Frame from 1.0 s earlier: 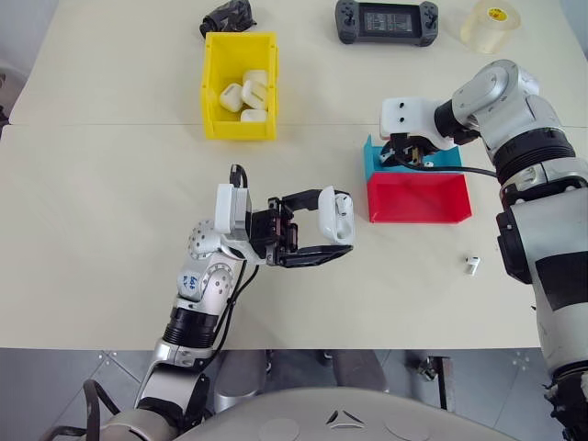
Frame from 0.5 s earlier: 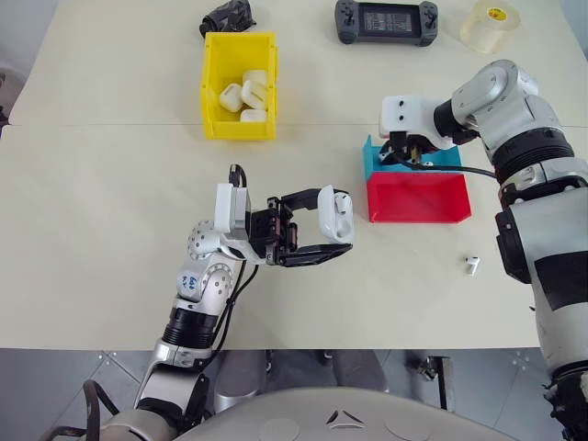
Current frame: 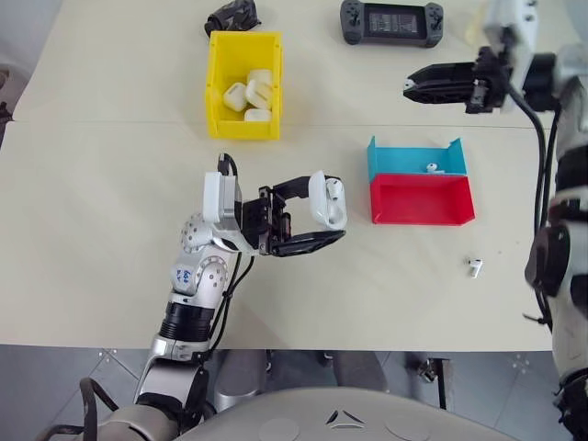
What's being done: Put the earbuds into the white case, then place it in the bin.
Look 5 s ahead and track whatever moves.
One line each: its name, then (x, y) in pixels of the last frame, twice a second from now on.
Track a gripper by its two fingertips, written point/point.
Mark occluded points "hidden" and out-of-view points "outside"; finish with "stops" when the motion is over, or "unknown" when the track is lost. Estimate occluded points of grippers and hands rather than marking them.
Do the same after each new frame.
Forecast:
white earbud charging case: (328, 200) (321, 181) (321, 175) (323, 178) (320, 181) (318, 200) (319, 214) (308, 169) (268, 113) (253, 102) (242, 100)
white earbud: (409, 85) (378, 135) (347, 164) (335, 176) (329, 186) hidden hidden hidden hidden hidden hidden
left gripper: (340, 179)/(345, 232) (332, 161)/(338, 213) (331, 157)/(338, 207) (333, 160)/(340, 210) (330, 163)/(336, 211) (323, 180)/(326, 224) (323, 194)/(328, 235) (305, 151)/(320, 190) (264, 86)/(291, 121) (252, 55)/(285, 90) (240, 61)/(273, 101)
right gripper: (407, 78)/(403, 93) (381, 122)/(374, 138) (350, 153)/(344, 168) (335, 168)/(331, 183) (342, 176)/(338, 198) (361, 187)/(356, 206) (316, 210)/(314, 216) (367, 192)/(362, 204) (404, 164)/(386, 192) (411, 158)/(382, 195) (412, 157)/(380, 198)

